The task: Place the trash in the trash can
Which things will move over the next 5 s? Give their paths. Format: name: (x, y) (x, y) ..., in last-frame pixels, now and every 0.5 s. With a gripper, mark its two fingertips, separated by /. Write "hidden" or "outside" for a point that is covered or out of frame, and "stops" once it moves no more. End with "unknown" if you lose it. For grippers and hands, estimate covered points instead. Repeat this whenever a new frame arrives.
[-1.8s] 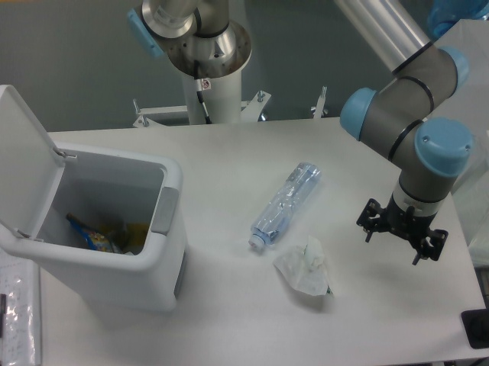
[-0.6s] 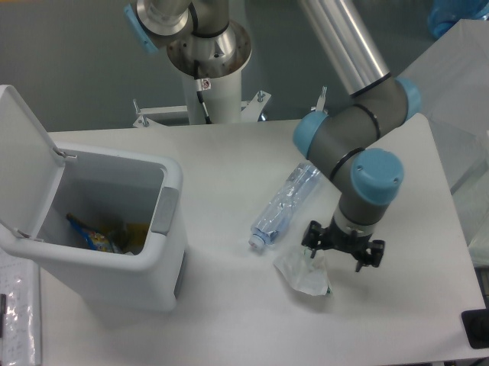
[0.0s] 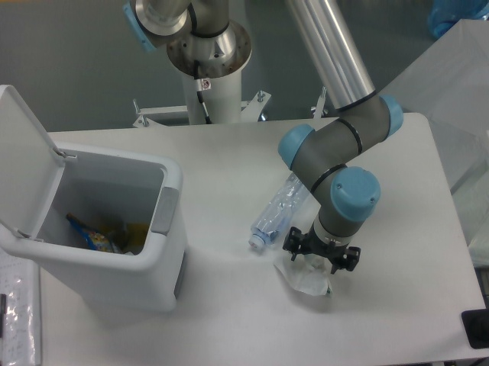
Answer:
crumpled white plastic wrapper: (306, 273) (311, 277) (313, 277) (309, 271) (235, 214) (148, 210) (110, 221) (124, 237) stops
gripper: (333, 270)/(294, 256) (315, 268)/(307, 266) (329, 271)/(321, 268) (315, 270)/(304, 267) (252, 223)/(239, 220) (159, 197)/(129, 185) (150, 212)/(96, 185) (196, 226)/(139, 203) (304, 262)/(249, 249) (329, 276)/(280, 266) (293, 251)/(253, 233)

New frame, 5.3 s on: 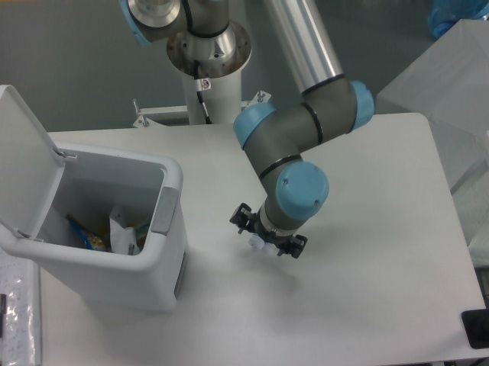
clear plastic water bottle: (286, 206) (286, 206) (286, 206) (286, 206) (286, 206) (286, 206) (286, 206) (286, 202) (296, 220) (307, 241) (310, 263)
gripper: (279, 250)/(243, 230) (274, 254)/(241, 233) (274, 257)/(241, 236) (275, 258)/(241, 237) (269, 255)/(237, 234) (266, 251)/(238, 232) (265, 247)/(244, 233) (260, 242)/(254, 238) (269, 244)/(266, 242) (293, 261)/(289, 259) (304, 281)/(299, 279)

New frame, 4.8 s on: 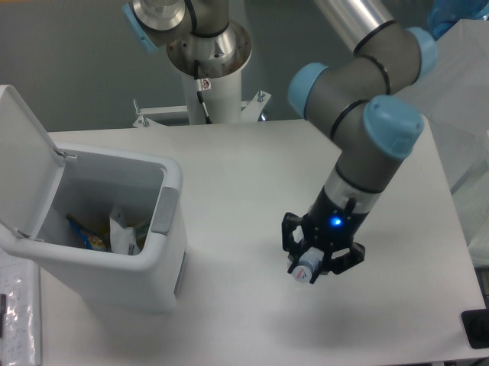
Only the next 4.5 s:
clear plastic water bottle: (313, 253) (305, 276) (250, 245) (186, 214) (115, 190) (92, 196) (91, 215) (91, 224) (92, 221) (92, 220)
gripper: (304, 277)/(300, 275) (305, 288)/(300, 285) (262, 260)/(258, 257) (156, 192)/(153, 190) (64, 153)/(61, 150) (68, 186)/(52, 167) (94, 204)/(53, 152) (199, 214)/(148, 171) (349, 219)/(297, 195) (384, 233)/(340, 214)

